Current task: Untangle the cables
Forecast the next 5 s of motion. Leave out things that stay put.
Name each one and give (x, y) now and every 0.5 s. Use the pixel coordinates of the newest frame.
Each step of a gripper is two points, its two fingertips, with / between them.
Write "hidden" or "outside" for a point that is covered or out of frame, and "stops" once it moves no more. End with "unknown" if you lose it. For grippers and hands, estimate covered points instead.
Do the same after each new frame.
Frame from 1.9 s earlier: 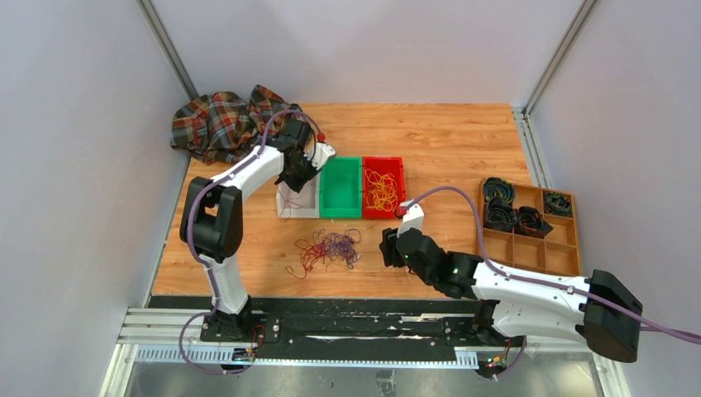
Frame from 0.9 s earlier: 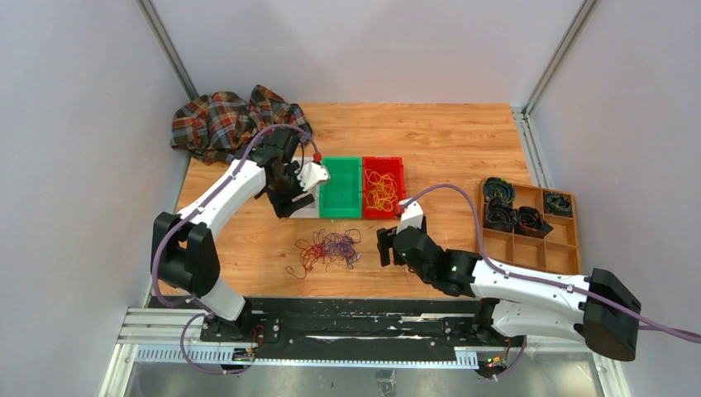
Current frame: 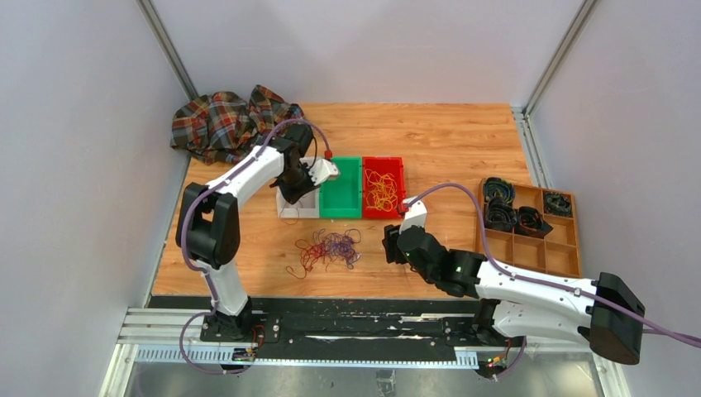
long red cable: (315, 252) (315, 252) (315, 252) (315, 252) (315, 252) (315, 252) (315, 252) (315, 252) (315, 252) (316, 245) (322, 231)
robot's left gripper: (295, 203)/(295, 203) (294, 196)/(302, 211) (290, 206)/(298, 217) (298, 204)/(298, 204) (304, 196)/(304, 196) (301, 181)/(310, 195) (300, 189)/(311, 209) (297, 236)/(301, 254) (300, 241)/(301, 244) (304, 226)/(304, 226) (310, 205)/(310, 205)
robot's right gripper: (384, 240)/(400, 235) (382, 242)/(405, 235) (384, 242)/(404, 236) (386, 242)/(402, 237) (388, 243)/(402, 238) (387, 242)/(404, 238) (386, 242)/(406, 237) (386, 242)/(406, 237) (387, 242)/(404, 237) (387, 242)/(404, 237) (350, 221)/(377, 207)

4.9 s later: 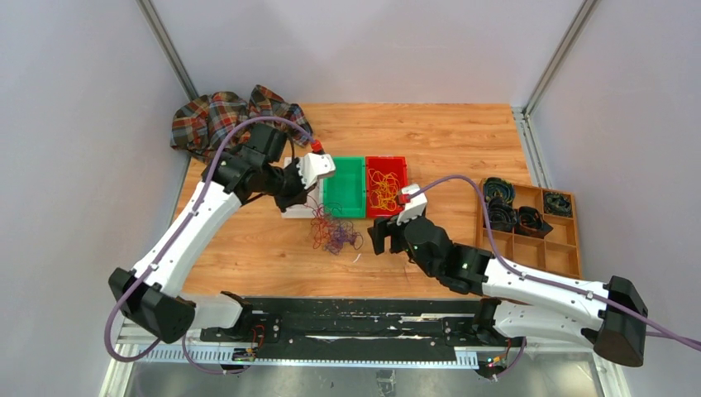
long red cable: (321, 227) (323, 239) (319, 242) (319, 241) (322, 234) (318, 219) (316, 216) (314, 215) (312, 214) (309, 208) (302, 164)
short red cable: (333, 234) (332, 242) (329, 248) (322, 246) (321, 251) (326, 251) (325, 250) (323, 251) (321, 252) (321, 254) (348, 249)
purple cable: (342, 237) (342, 243) (336, 249) (322, 243) (320, 255) (328, 260) (328, 258) (324, 257) (320, 256) (319, 258) (349, 258)
robot's left gripper: (307, 202)/(307, 202) (312, 210)/(312, 210) (308, 219)/(308, 219) (309, 220)/(309, 220) (314, 196)/(314, 196) (304, 169)/(304, 169) (304, 169)/(304, 169) (303, 168)/(303, 168) (300, 165)/(300, 165) (290, 147)/(290, 147) (273, 62)/(273, 62)
robot's right gripper: (369, 229)/(395, 218) (322, 218)/(347, 198) (314, 213)/(337, 198) (312, 208)/(333, 196) (329, 232)/(347, 222) (357, 241)/(374, 234) (336, 209)/(363, 193) (315, 217)/(339, 198) (303, 202)/(323, 189) (323, 228)/(337, 220) (353, 249)/(367, 242)

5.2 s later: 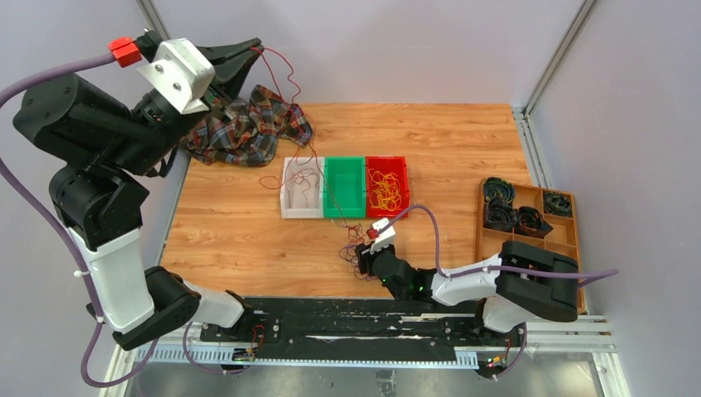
long red cable: (300, 150) (287, 115) (237, 83) (234, 111) (292, 135) (317, 152) (318, 167) (310, 157) (315, 173) (306, 172) (302, 177)
short red cable: (356, 248) (364, 255) (362, 250) (363, 251) (372, 249) (378, 249) stops
purple cable: (358, 258) (366, 264) (370, 263) (372, 263) (385, 262) (393, 260) (396, 261) stops
robot's left gripper: (263, 43)/(263, 43) outside outside outside (255, 28)/(255, 28) (289, 55)/(289, 55) (283, 70)/(283, 70) (282, 60)/(282, 60) (287, 108)/(287, 108) (264, 99)/(264, 99) (270, 112)/(270, 112)
robot's right gripper: (355, 249)/(369, 242) (368, 251)/(369, 250) (377, 257)/(378, 257) (381, 260)/(384, 260) (376, 251)/(397, 245) (386, 249)/(408, 243) (388, 255)/(413, 246) (388, 253)/(414, 242) (389, 249)/(416, 238) (384, 244)/(414, 231) (384, 242)/(414, 229)

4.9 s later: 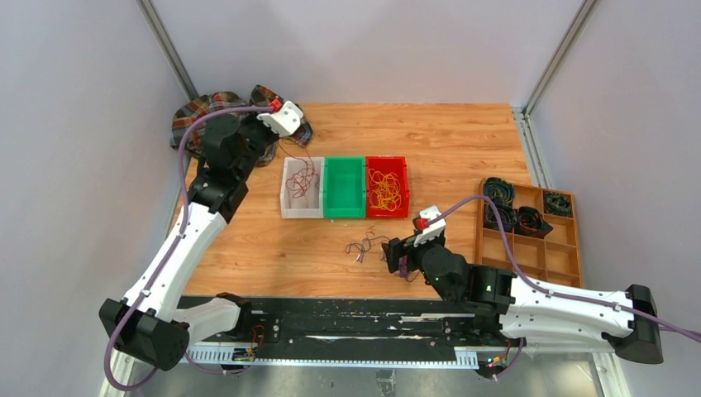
long red cable: (302, 175) (303, 182) (304, 189) stops
robot's left gripper: (266, 107)/(266, 107) (282, 131)/(282, 131) (293, 144)/(293, 144) (303, 169)/(303, 169) (308, 174)/(308, 174) (306, 145)/(315, 162) (304, 149)/(315, 177) (336, 217)/(337, 245) (357, 224)/(360, 248) (368, 217)/(373, 235) (370, 223)/(373, 236)
robot's right gripper: (383, 242)/(413, 229) (386, 239)/(417, 227) (381, 232)/(411, 222) (387, 231)/(416, 224) (394, 234)/(424, 228) (400, 233)/(429, 228) (402, 233)/(431, 229) (403, 242)/(433, 238) (411, 247)/(440, 244) stops

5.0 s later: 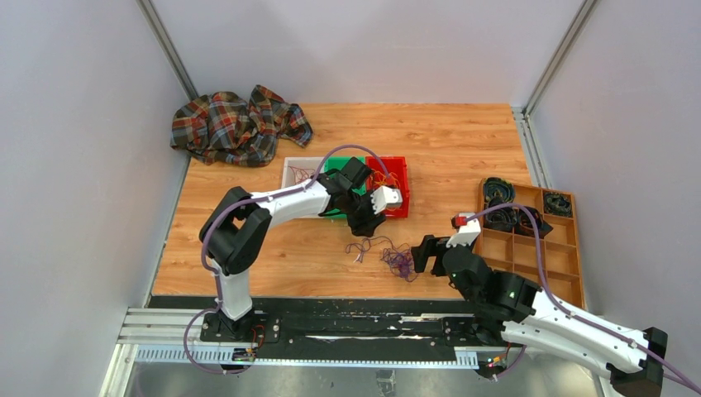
short red cable: (379, 249) (379, 248) (355, 235) (348, 230) (351, 223) (356, 211) (352, 187) (336, 148) (330, 133) (309, 133) (307, 138)
purple cable: (399, 262) (399, 262) (361, 247) (348, 247) (351, 245) (362, 249) (370, 252) (375, 241) (373, 234) (317, 224) (318, 234)
robot's left gripper: (370, 224)/(373, 236) (369, 230)/(369, 230) (361, 198)/(361, 198) (355, 201)/(355, 201) (356, 185)/(356, 185) (353, 171)/(353, 171) (338, 132)/(338, 132) (308, 70)/(308, 70) (272, 26)/(272, 26) (299, 47)/(299, 47) (295, 52)/(295, 52)
robot's right gripper: (413, 248)/(442, 246) (415, 247)/(443, 246) (392, 236)/(421, 226) (353, 218)/(379, 202) (339, 215)/(360, 203) (345, 217)/(361, 211) (363, 244)/(378, 239) (374, 257)/(390, 253) (381, 258)/(402, 253) (351, 224)/(375, 209) (316, 219)/(337, 200)

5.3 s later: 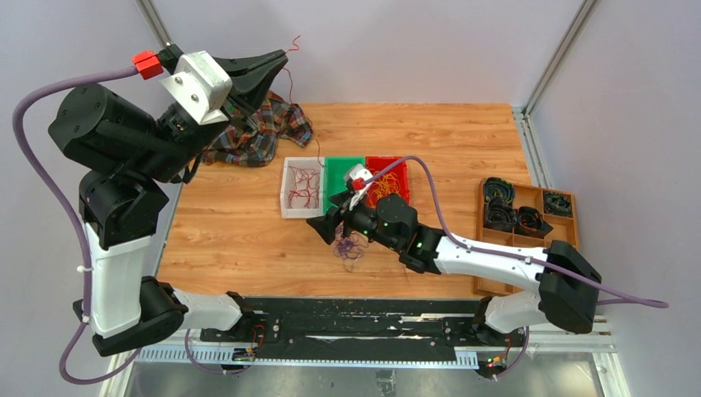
short red cable: (315, 141) (311, 138) (292, 132) (245, 63) (215, 96) (312, 113) (313, 116) (315, 119) (309, 116) (301, 122) (305, 136)
purple cable: (348, 248) (336, 248) (318, 254) (348, 268) (358, 272) stops
robot's left gripper: (287, 53)/(287, 53) (289, 47)/(289, 47) (259, 28)/(259, 28) outside outside (271, 40)/(271, 40) (301, 69)/(301, 69) (285, 72)/(285, 72) (271, 32)/(271, 32) (288, 60)/(288, 60) (287, 65)/(287, 65)
robot's right gripper: (307, 220)/(326, 200) (309, 223)/(314, 218) (312, 234)/(317, 229) (344, 257)/(351, 252) (355, 255)/(368, 248) (369, 244)/(392, 234) (381, 238)/(404, 231) (393, 241)/(416, 234) (395, 243)/(418, 237) (396, 243)/(419, 237) (400, 243)/(424, 238)

